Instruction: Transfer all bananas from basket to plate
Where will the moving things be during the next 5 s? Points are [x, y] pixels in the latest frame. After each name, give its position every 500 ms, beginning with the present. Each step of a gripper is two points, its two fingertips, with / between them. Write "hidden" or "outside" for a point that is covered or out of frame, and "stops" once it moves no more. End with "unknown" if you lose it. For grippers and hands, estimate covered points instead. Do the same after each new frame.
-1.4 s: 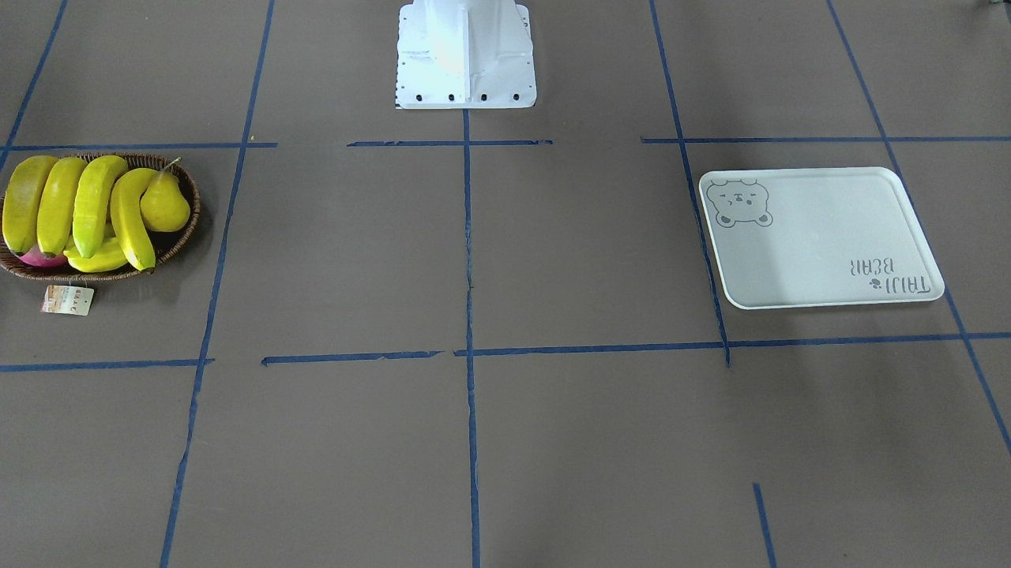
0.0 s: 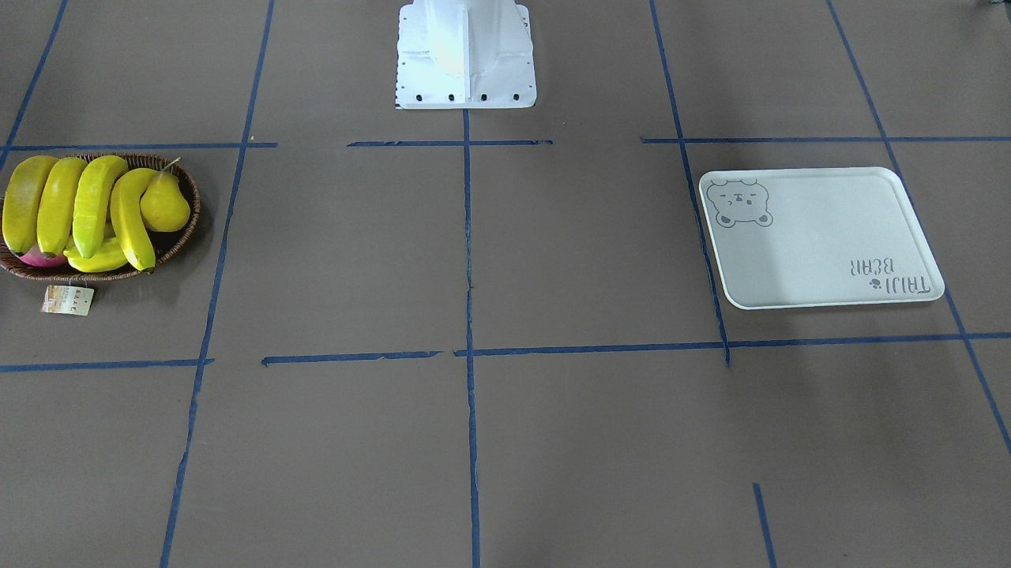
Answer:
robot's right gripper: outside outside outside outside outside outside outside outside [15, 173]/outside [27, 172]/outside [50, 172]/outside

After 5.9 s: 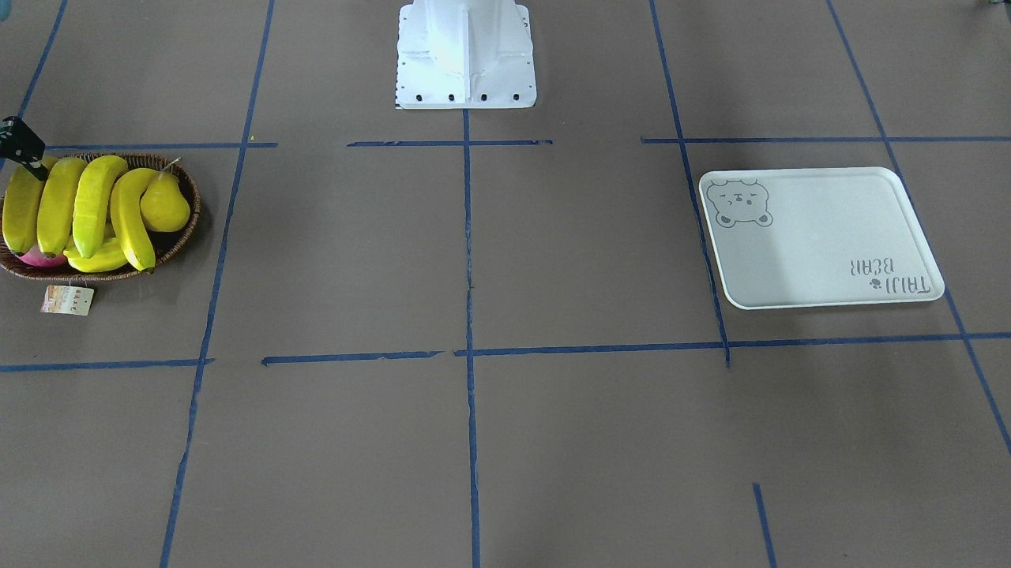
yellow banana: [22, 200] [21, 201] [19, 202] [14, 203] hidden hidden hidden hidden [262, 172] [314, 164] [401, 152]
robot's left gripper: outside outside outside outside outside outside outside outside [898, 245]/[854, 242] [712, 230]/[672, 224] [575, 185]/[530, 173]
robot's right gripper: [45, 177]/outside [49, 178]/outside [51, 180]/[0, 186] [42, 185]/[16, 188] [37, 169]/[11, 172] outside outside [29, 155]/outside [238, 150]/[210, 155] [372, 138]/[347, 149] [457, 123]/[434, 136]

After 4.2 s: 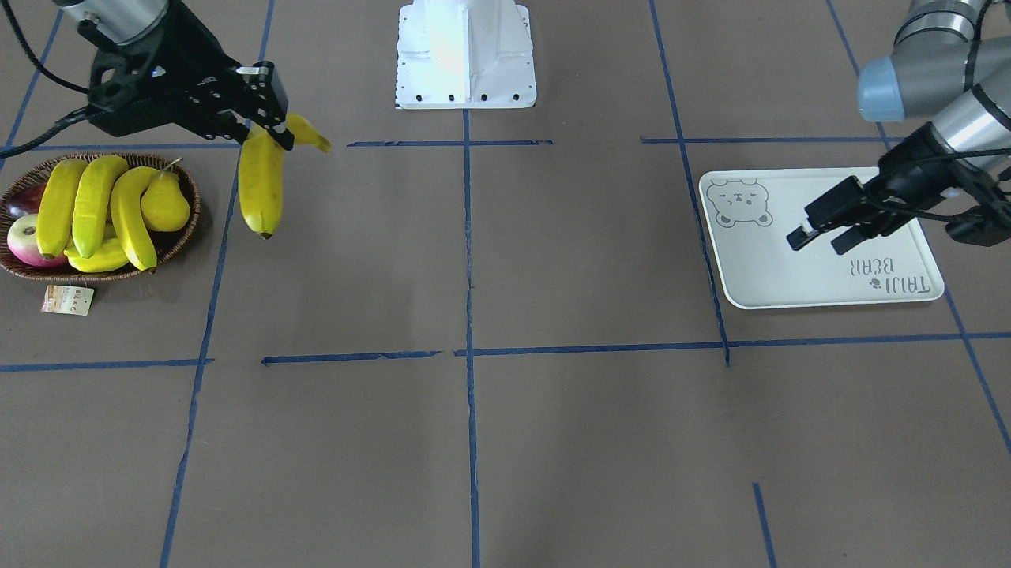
yellow banana: [262, 172] [350, 159] [437, 147] [461, 142] [466, 140] [470, 139] [473, 141] [475, 144] [611, 179] [747, 215] [842, 229]
robot's left gripper: [826, 250]/[784, 245] [645, 208]/[603, 200] [548, 174]/[502, 159] [507, 149]/[458, 130] [489, 143]/[441, 124] [477, 143]/[435, 127] [462, 140]/[445, 132] [469, 149]/[452, 143] [528, 207]/[512, 207] [711, 252]/[697, 254] [851, 239]/[836, 241]
robot's right gripper: [298, 145]/[271, 152] [417, 130]/[394, 143] [471, 119]/[448, 133] [483, 114]/[460, 128] [488, 109]/[465, 123] [489, 107]/[465, 121] [492, 99]/[458, 121] [497, 78]/[443, 113] [468, 63]/[410, 100] [403, 107]/[343, 134] [349, 151]/[287, 165]

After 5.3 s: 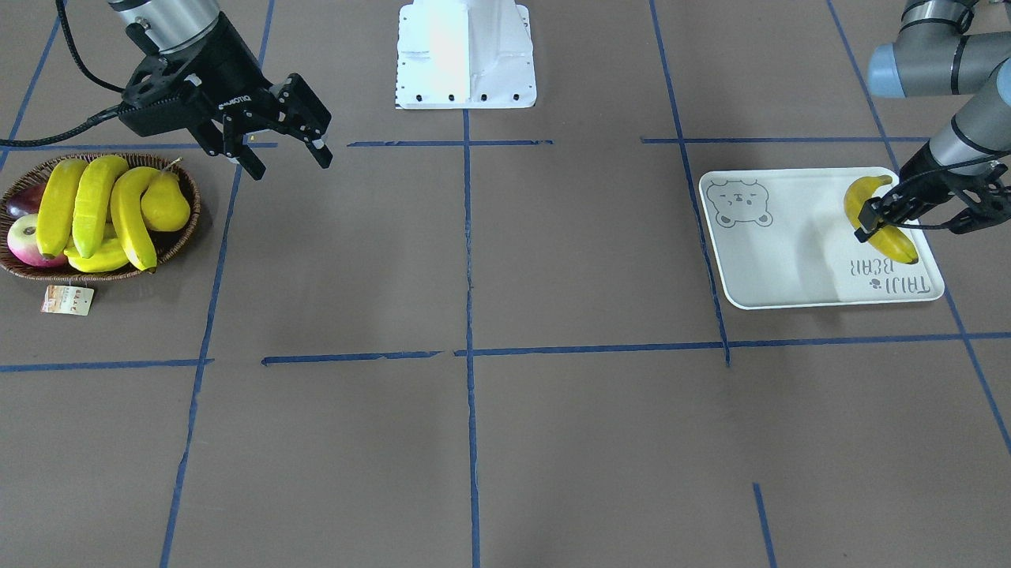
robot's left gripper: [873, 235]/[858, 238] [885, 230]/[871, 235] [896, 228]/[863, 238] [899, 221]/[857, 232] [884, 212]/[839, 221] [867, 212]/[821, 220] [838, 215]/[791, 224] [827, 216]/[780, 225] stops
robot's right gripper: [328, 165]/[266, 176] [325, 168]/[262, 179] [320, 170]/[257, 180] [245, 183]/[173, 192] [119, 163]/[43, 175] [72, 152]/outside [95, 151]/[28, 163] [110, 165]/[62, 171] [114, 171]/[71, 175] [118, 176]/[80, 180] [118, 178]/[80, 181]

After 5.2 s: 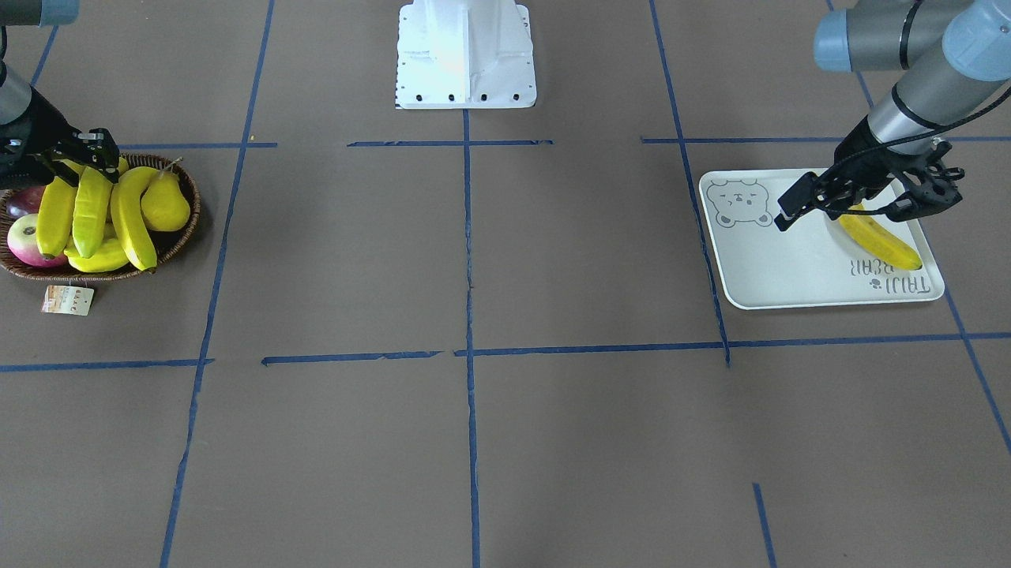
greenish-yellow banana: [93, 200] [93, 200] [89, 198] [44, 172] [33, 154] [107, 162] [226, 154] [366, 140] [419, 131] [437, 124] [452, 118]
robot's left gripper: [826, 217]/[779, 226] [826, 217]/[779, 226] [826, 217]/[779, 226] [826, 217]/[779, 226] [821, 217]/[774, 226] [745, 219]/[699, 226] [632, 203]/[590, 203] [596, 195]/[557, 191] [552, 173]/[511, 162] [507, 145]/[462, 127] [478, 135]/[432, 115]
robot's right gripper: [117, 178]/[80, 182] [114, 179]/[83, 182] [109, 177]/[85, 180] [79, 156]/[53, 158] [24, 115]/outside [111, 128]/[87, 138] [245, 130]/[222, 141] [401, 113]/[381, 124] [450, 88]/[430, 101] [463, 83]/[443, 97] [467, 81]/[447, 94]

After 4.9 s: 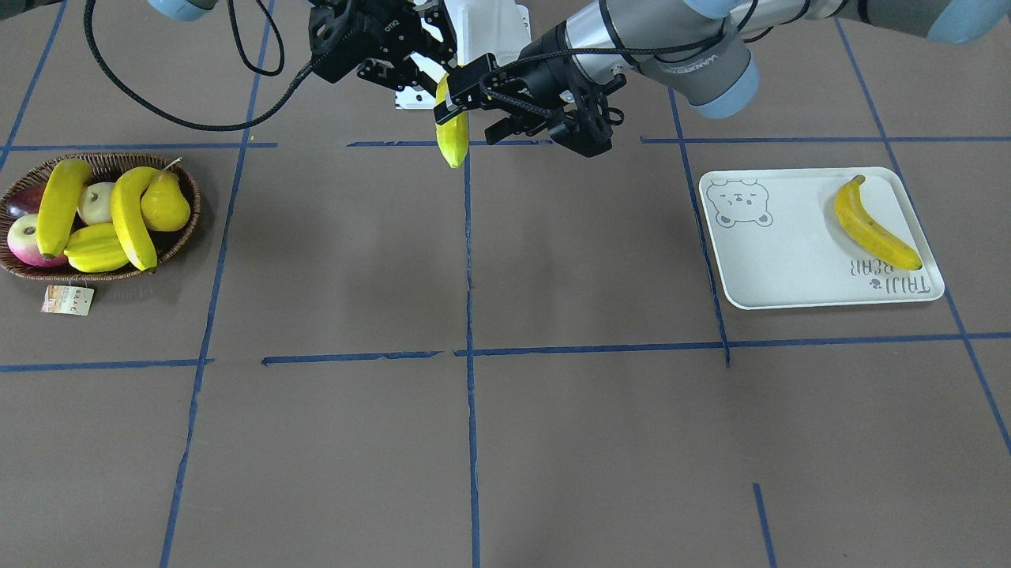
greenish-yellow banana: [452, 118] [453, 119] [457, 121] [504, 148] [551, 174] [598, 201] [715, 208] [808, 215] [826, 223] [833, 228] [832, 232]
robot's left gripper: [484, 136]/[437, 116] [468, 132]/[425, 113] [456, 129]/[430, 116] [453, 126]/[436, 118] [472, 145]/[456, 138] [585, 214]/[570, 213] [749, 237]/[735, 240] [813, 233]/[800, 239] [835, 243]/[821, 250] [849, 239]/[819, 249] [852, 210]/[814, 220]
robot's right gripper: [467, 81]/[447, 95] [468, 80]/[448, 94] [468, 80]/[448, 94] [474, 70]/[439, 95] [476, 51]/[425, 90] [466, 63]/[415, 98] [451, 83]/[399, 114] [448, 93]/[396, 122] [448, 94]/[396, 123] [445, 96]/[393, 125] [403, 125]/[350, 145]

